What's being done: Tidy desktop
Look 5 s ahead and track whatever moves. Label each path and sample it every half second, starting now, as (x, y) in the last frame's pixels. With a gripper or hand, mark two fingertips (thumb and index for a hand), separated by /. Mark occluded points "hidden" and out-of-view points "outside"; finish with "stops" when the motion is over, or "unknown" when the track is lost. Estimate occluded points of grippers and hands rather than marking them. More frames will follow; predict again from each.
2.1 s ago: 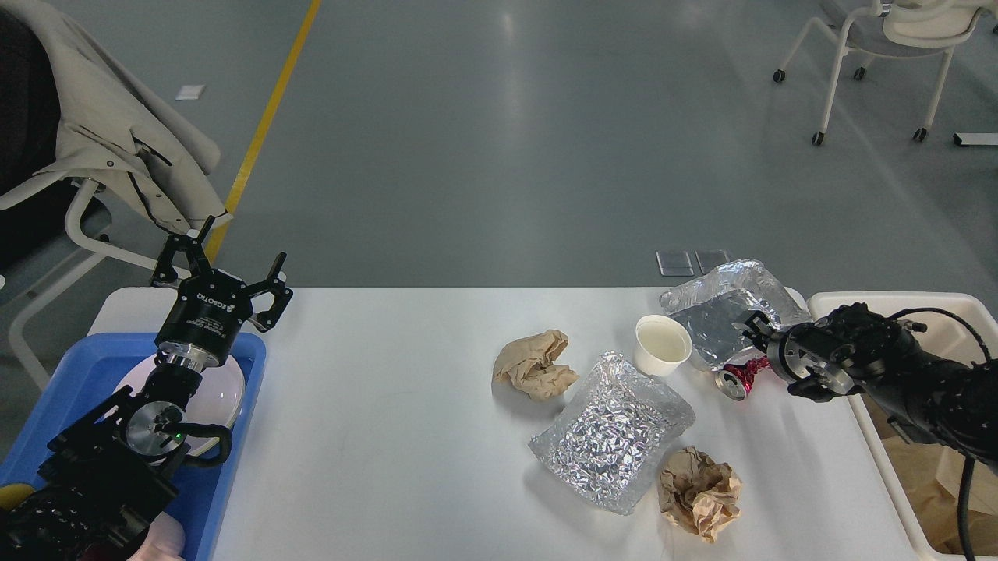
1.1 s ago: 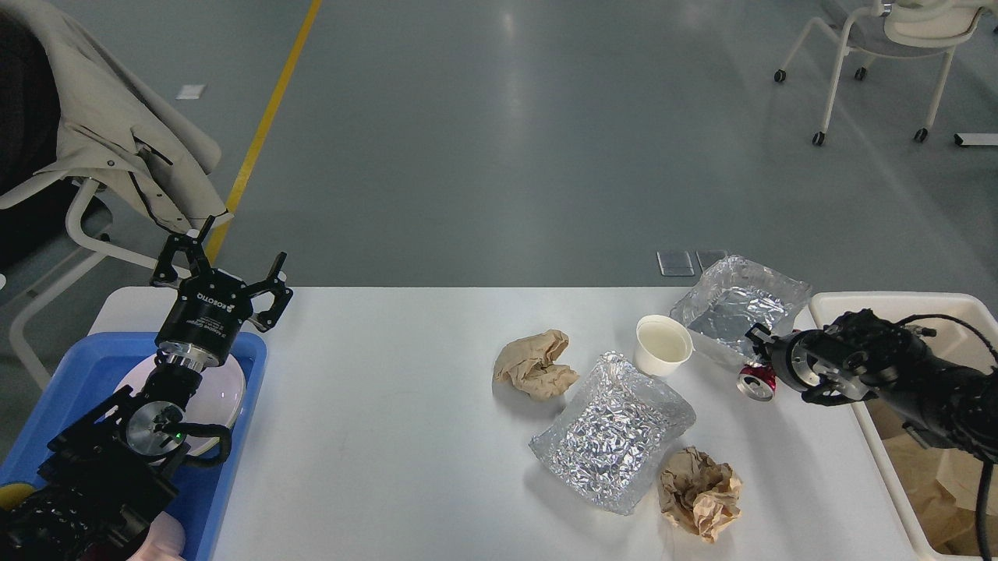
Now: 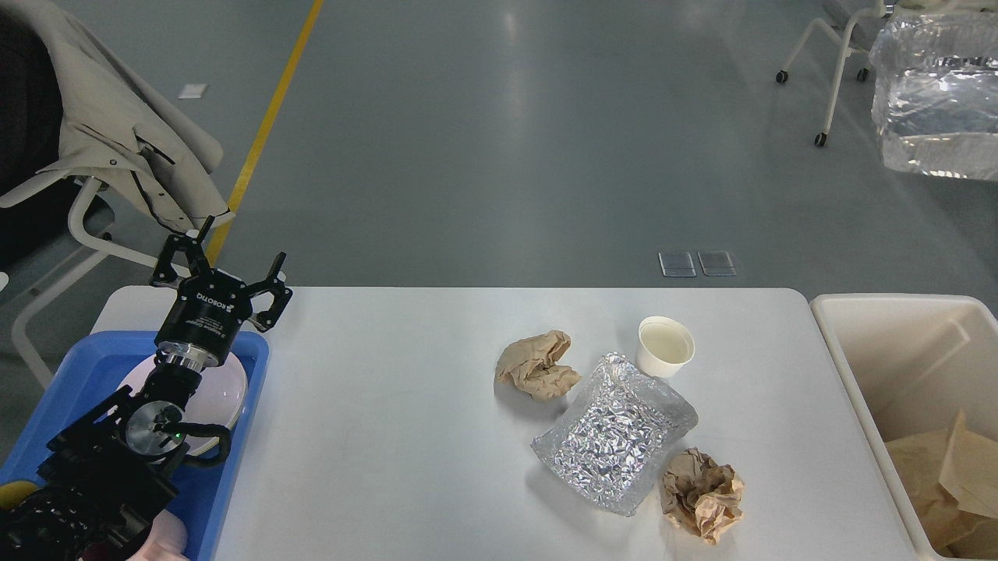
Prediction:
aluminium foil tray: (954, 94) hidden hidden (910, 410) hidden hidden hidden hidden hidden hidden hidden
crinkled silver foil bag: (613, 432) (613, 432) (613, 432) (613, 432) (613, 432) (613, 432) (613, 432) (613, 432) (613, 432) (626, 455) (721, 301)
darker crumpled brown paper ball: (700, 492) (700, 492) (700, 492) (700, 492) (700, 492) (700, 492) (700, 492) (700, 492) (699, 498) (719, 508) (764, 517)
robot's right gripper: outside outside outside outside (989, 256)/outside (851, 151)/(940, 159) (741, 384)/(807, 399) (665, 421)/(721, 444) (668, 443)/(672, 446) (675, 441)/(675, 441) (764, 293)/(764, 293)

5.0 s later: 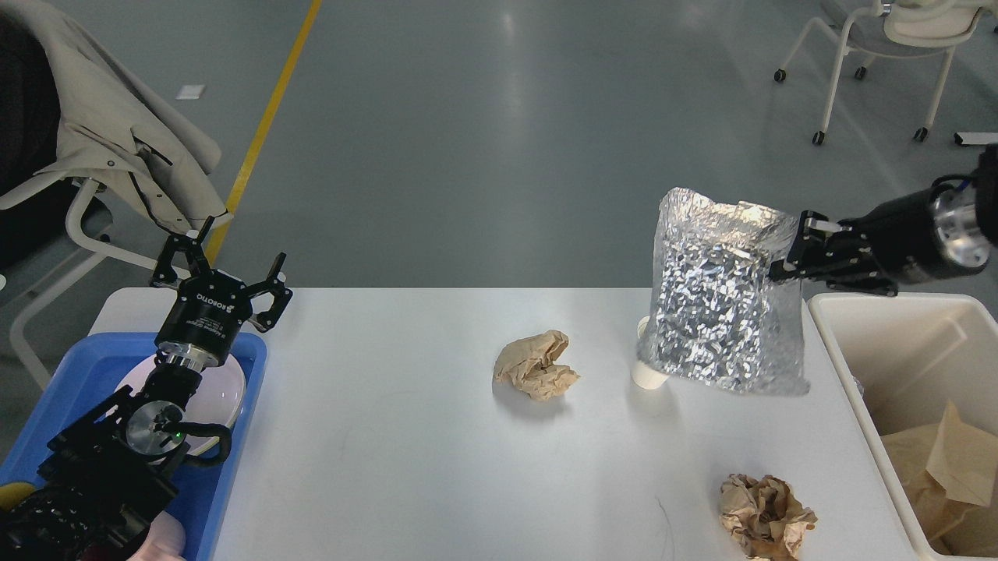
crinkled silver foil bag: (725, 295) (875, 194) (978, 365) (942, 427) (923, 467) (920, 477) stops
white paper cup: (661, 349) (661, 349) (661, 349) (661, 349) (663, 351) (664, 352) (664, 352) (664, 352) (651, 348) (544, 321) (544, 321)
robot's right gripper: (768, 282)/(768, 282) (959, 153)/(959, 153) outside (950, 390)/outside (939, 323)/outside (821, 233)/(909, 246) (787, 235)/(864, 244) (709, 318)/(770, 331) (683, 344)/(739, 364) (676, 336)/(730, 359) (674, 341)/(729, 363)

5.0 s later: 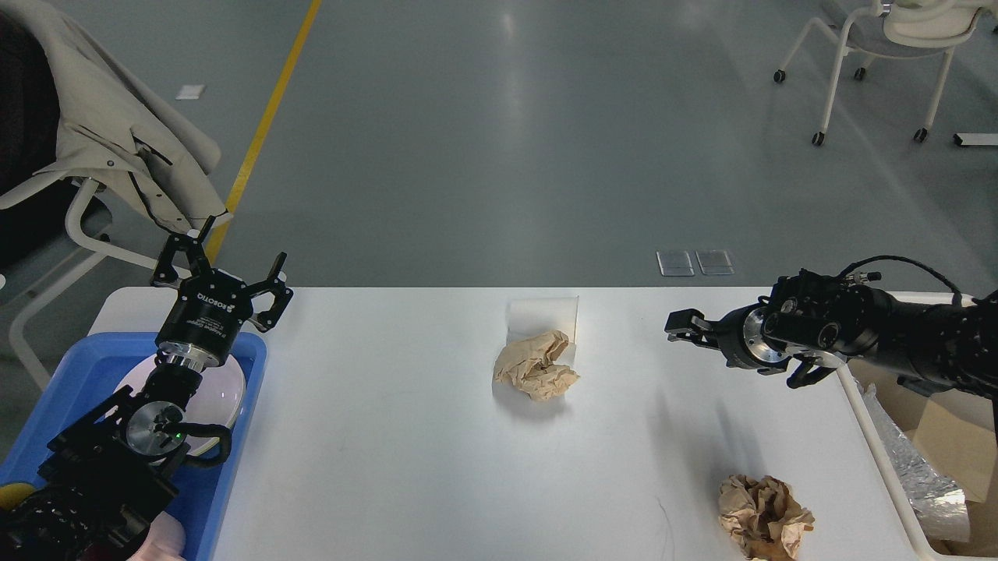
darker crumpled brown paper ball: (766, 517) (766, 517) (766, 517) (766, 517) (766, 517) (754, 520) (738, 504) (839, 295) (939, 178) (987, 297) (935, 393)
robot's right gripper: (673, 339)/(727, 361) (803, 245)/(885, 249) (828, 277)/(911, 282) (803, 473)/(878, 489) (747, 494)/(812, 514) (717, 507)/(772, 525) (735, 496)/(735, 496) (821, 313)/(821, 313) (955, 160)/(955, 160) outside (925, 373)/outside

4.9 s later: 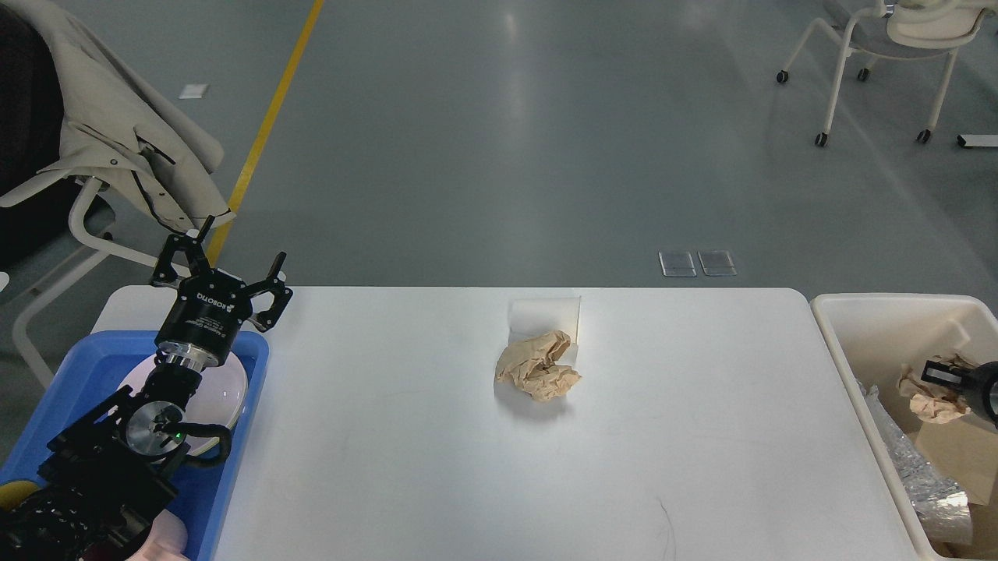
crinkled silver foil bag: (920, 477) (923, 474) (926, 506) (924, 504) (923, 502) (923, 500) hidden hidden hidden (923, 500) (923, 500)
darker crumpled brown paper ball: (939, 388) (908, 425) hidden hidden hidden hidden hidden hidden hidden hidden hidden
lighter crumpled brown paper wad: (535, 365) (535, 365) (535, 365) (535, 365) (535, 365) (535, 365) (535, 368) (529, 369) (527, 374) (537, 386) (660, 341)
hand on the right: outside outside outside outside outside outside outside outside outside (5, 154)/(0, 161) (64, 161)/(64, 172)
robot's right gripper: (926, 372)/outside (930, 371)/outside (845, 257)/(918, 273) (769, 223)/(855, 221) (631, 292)/(692, 308) (539, 324)/(590, 345) (528, 355)/(579, 376) (520, 358)/(568, 384) (525, 379)/(538, 387) (539, 402)/(539, 402) (711, 335)/(711, 335)

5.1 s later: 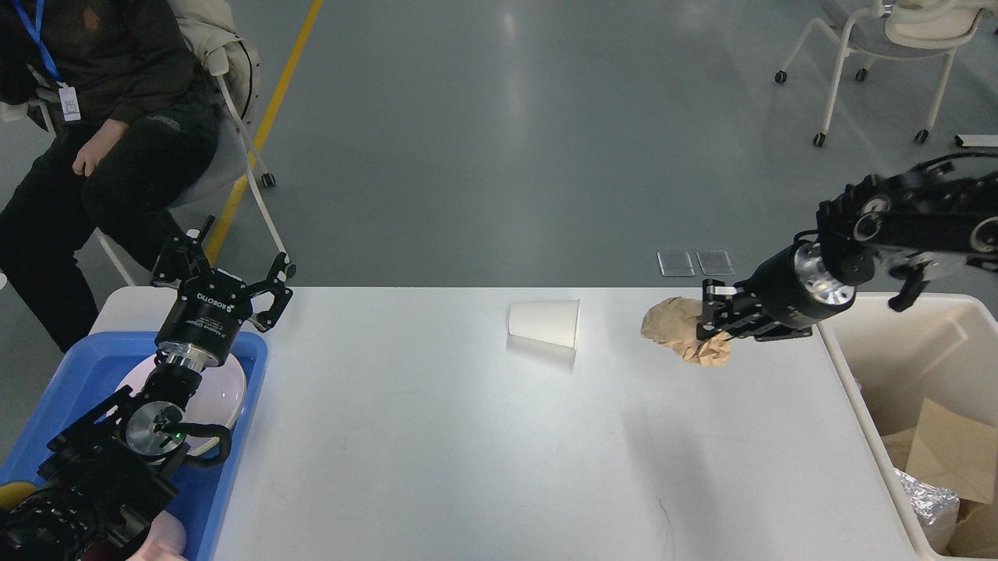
white paper cup: (544, 323) (544, 323) (544, 323) (545, 324) (560, 357) (589, 439) (580, 527) hidden hidden hidden hidden
lighter crumpled brown paper wad: (686, 330) (897, 238) (993, 231) hidden (974, 391) (877, 408) (869, 405) stops
hand on the left: outside (95, 45)/(111, 55) (160, 151)/(163, 163) (160, 187)/(159, 199) (168, 232)/(163, 243) (164, 229)/(156, 245) (114, 223)/(111, 232) (80, 224)/(77, 233) (65, 226)/(61, 235) (69, 226)/(66, 235) (95, 225)/(92, 234)
hand on the right: (76, 162)/(78, 175) (191, 150)/(197, 161) (226, 186)/(229, 199) (400, 253)/(452, 252) (469, 345)/(525, 325) (303, 264)/(320, 270) (165, 234)/(174, 245) (138, 242)/(149, 253) (123, 246)/(134, 257) stops
robot's right gripper: (747, 320)/(747, 320) (944, 230)/(944, 230) outside outside (978, 409)/outside (972, 402)/outside (825, 280)/(899, 289) (762, 269)/(847, 267) (732, 331)/(813, 338) (629, 432)/(698, 457) (577, 469)/(643, 498)

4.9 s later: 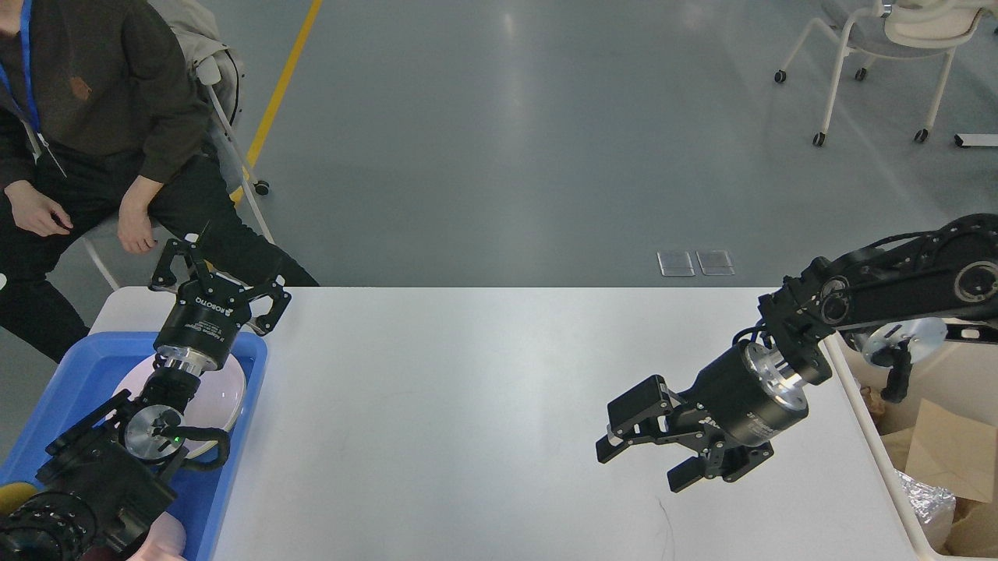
white paper cup: hidden hidden hidden hidden (613, 441) (624, 435) (626, 436) (624, 440) (627, 438) (635, 439) (639, 444)
hand on the left: (72, 224)/(69, 232) (175, 226)/(173, 241) (270, 295)/(271, 318) (350, 502)/(336, 512) (553, 481)/(570, 453) (463, 298)/(488, 259) (304, 235)/(320, 213) (151, 212)/(156, 212) (53, 195)/(51, 208) (38, 189)/(35, 201) (55, 193)/(51, 206)
hand on the right: (120, 242)/(131, 252) (161, 259)/(173, 269) (175, 287)/(186, 296) outside outside outside outside outside (70, 202)/(85, 216) (39, 192)/(55, 207) (55, 203)/(69, 218)
robot's right gripper: (597, 464)/(664, 488) (548, 483)/(611, 514) (625, 446)/(691, 468) (768, 337)/(853, 344) (780, 317)/(869, 322) (779, 317)/(868, 322) (751, 330)/(833, 333) (638, 396)/(700, 386) (589, 421)/(640, 400) (608, 441)/(656, 417) (621, 431)/(621, 431)

